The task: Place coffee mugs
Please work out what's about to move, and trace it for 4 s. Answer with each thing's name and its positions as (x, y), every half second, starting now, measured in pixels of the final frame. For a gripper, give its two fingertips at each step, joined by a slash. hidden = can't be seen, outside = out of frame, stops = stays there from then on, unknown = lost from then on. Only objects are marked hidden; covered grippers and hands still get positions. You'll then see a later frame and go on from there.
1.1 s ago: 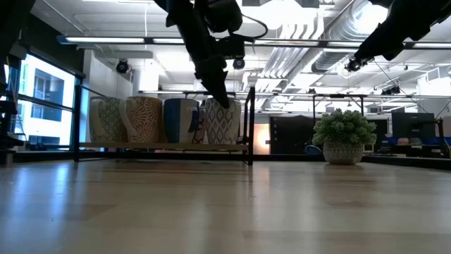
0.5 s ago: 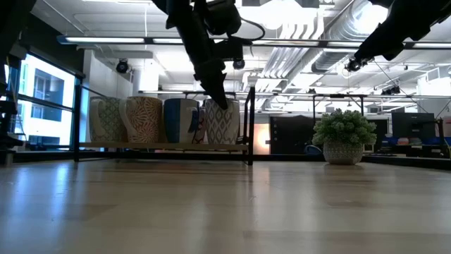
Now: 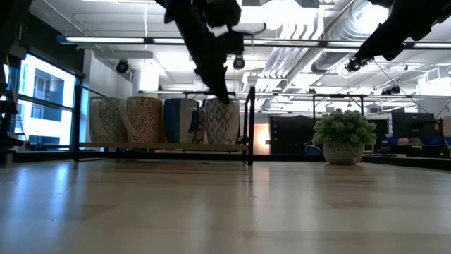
robot's left gripper: (227, 95)/(227, 95) (180, 64)/(179, 62) (140, 48)/(140, 45) (137, 52)/(137, 49) (138, 74)/(138, 72) (124, 69)/(123, 67) (116, 61)/(114, 58) stops
robot's right gripper: (360, 50)/(357, 56) (361, 48)/(357, 54) (362, 25)/(357, 32) (358, 44)/(353, 49) (360, 55)/(354, 61) (361, 77)/(354, 81) (359, 80)/(353, 84) stops

